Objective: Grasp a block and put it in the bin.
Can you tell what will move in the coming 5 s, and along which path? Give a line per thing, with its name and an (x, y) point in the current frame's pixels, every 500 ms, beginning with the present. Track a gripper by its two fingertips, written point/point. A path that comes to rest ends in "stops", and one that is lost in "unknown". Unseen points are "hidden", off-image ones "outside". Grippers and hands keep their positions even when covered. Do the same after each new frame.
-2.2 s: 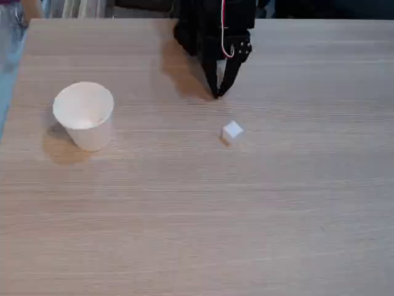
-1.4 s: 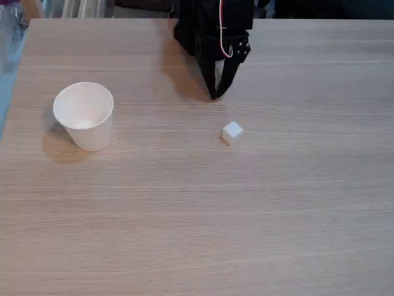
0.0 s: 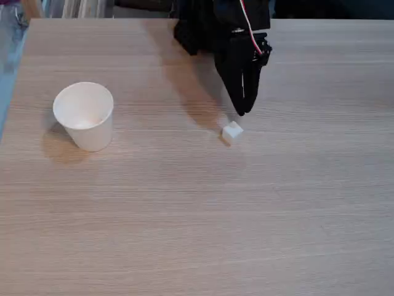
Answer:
gripper: (244, 116)/(247, 115) (238, 119)/(241, 118) (230, 114)/(234, 111) (226, 118)/(240, 109) (225, 125)/(239, 116) (225, 128)/(239, 119) (227, 135)/(242, 126) (229, 134)/(243, 125) (228, 137)/(242, 129) (230, 141)/(237, 137) (229, 142)/(237, 141)

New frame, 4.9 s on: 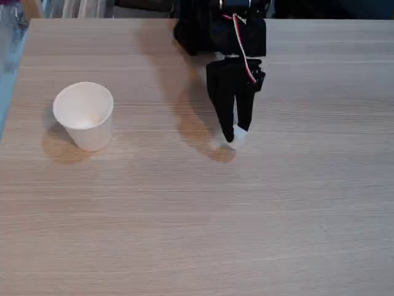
small white cube: (236, 137) (189, 117) (125, 90) (100, 82) (94, 85) (78, 91) (73, 90) hidden hidden hidden hidden
gripper: (231, 143)/(238, 141) (183, 125)/(193, 127) (113, 90)/(125, 98) (85, 82)/(96, 89) (89, 88)/(99, 94) (71, 90)/(80, 97) (68, 89)/(77, 97) (64, 89)/(84, 105) (74, 91)/(75, 91) (177, 102)/(177, 102) (216, 91)/(216, 91)

